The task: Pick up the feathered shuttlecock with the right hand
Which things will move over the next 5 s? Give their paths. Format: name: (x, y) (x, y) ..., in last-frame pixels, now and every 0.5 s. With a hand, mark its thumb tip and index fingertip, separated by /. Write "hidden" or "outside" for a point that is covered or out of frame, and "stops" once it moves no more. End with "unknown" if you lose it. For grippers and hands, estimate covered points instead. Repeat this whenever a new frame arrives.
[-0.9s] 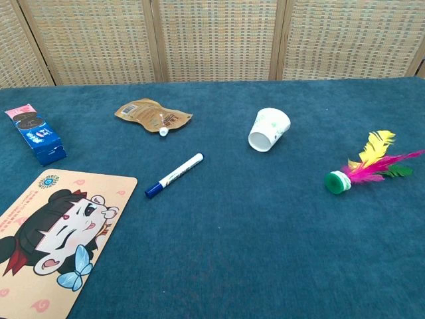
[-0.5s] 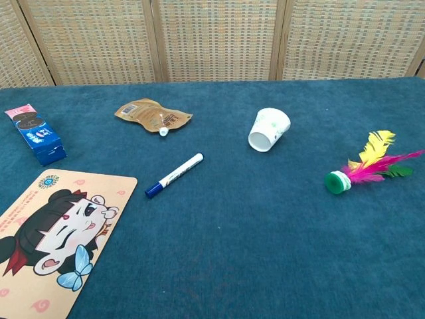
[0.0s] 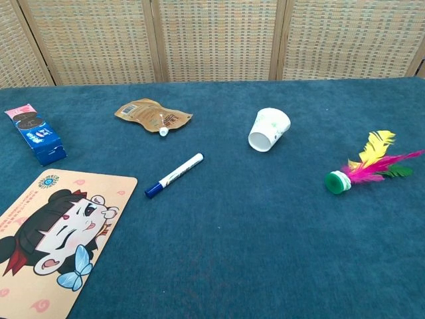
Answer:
colorful feathered shuttlecock: (367, 166) (367, 166) (367, 166) (367, 166) (367, 166) (367, 166) (367, 166) (367, 166) (366, 164) (365, 159) (367, 140)
right robot hand: outside outside (424, 127)/(408, 99) (408, 160)/(397, 136) (412, 165)/(404, 144) (405, 165)/(397, 148) (403, 162)/(396, 148) (401, 161)/(399, 151) (401, 160)/(401, 153) (402, 155)/(402, 148) (403, 130)/(401, 123)

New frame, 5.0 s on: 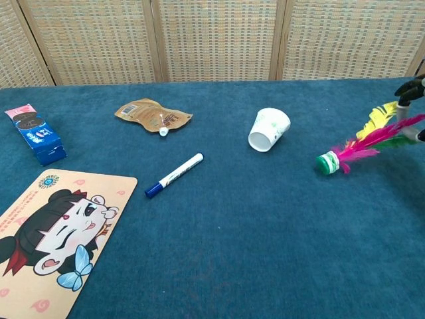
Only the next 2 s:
colorful feathered shuttlecock: (367, 140) (382, 117) (360, 126) (365, 123) (368, 123)
right robot hand: (403, 130)/(401, 123) (406, 97)/(404, 90) (387, 106)/(384, 99) (387, 102)/(384, 94) (379, 117)/(368, 96)

